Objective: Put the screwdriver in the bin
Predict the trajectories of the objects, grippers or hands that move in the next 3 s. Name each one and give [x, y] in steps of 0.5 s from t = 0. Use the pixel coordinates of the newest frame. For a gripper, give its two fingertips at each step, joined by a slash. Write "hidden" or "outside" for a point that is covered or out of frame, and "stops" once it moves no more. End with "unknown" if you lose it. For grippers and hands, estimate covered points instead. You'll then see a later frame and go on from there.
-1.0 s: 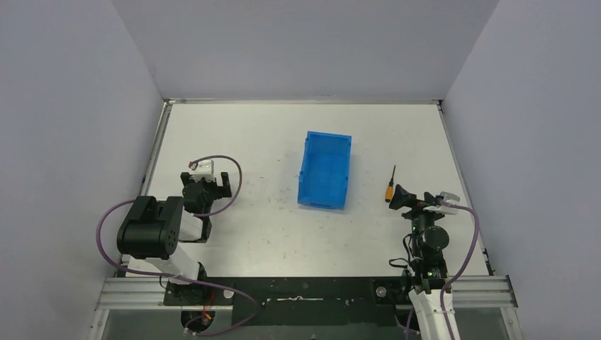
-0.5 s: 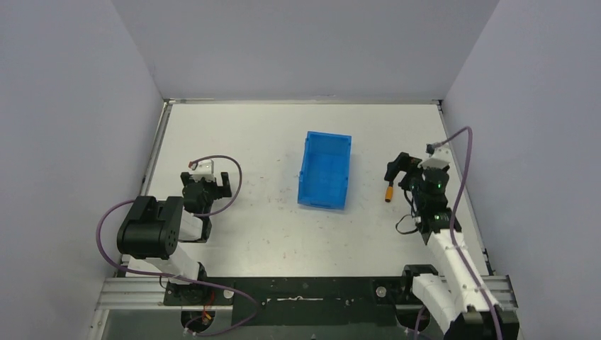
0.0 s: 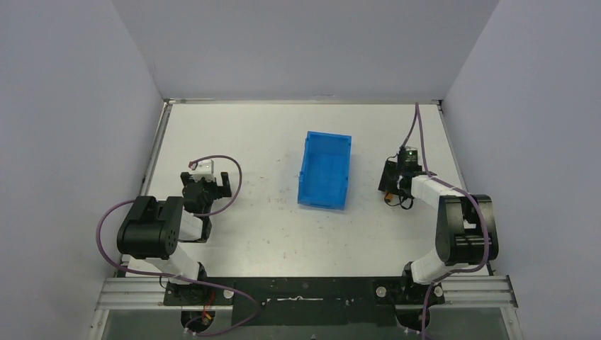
orange-handled screwdriver: [391, 185] [393, 176] [343, 146] [326, 166] [324, 176] stops
right gripper: [382, 190]/[396, 193] [388, 181]/[398, 183] [341, 164]/[349, 166] [321, 176]/[332, 177] [317, 183]/[332, 183] [334, 178]/[358, 182] [375, 166]/[417, 177]

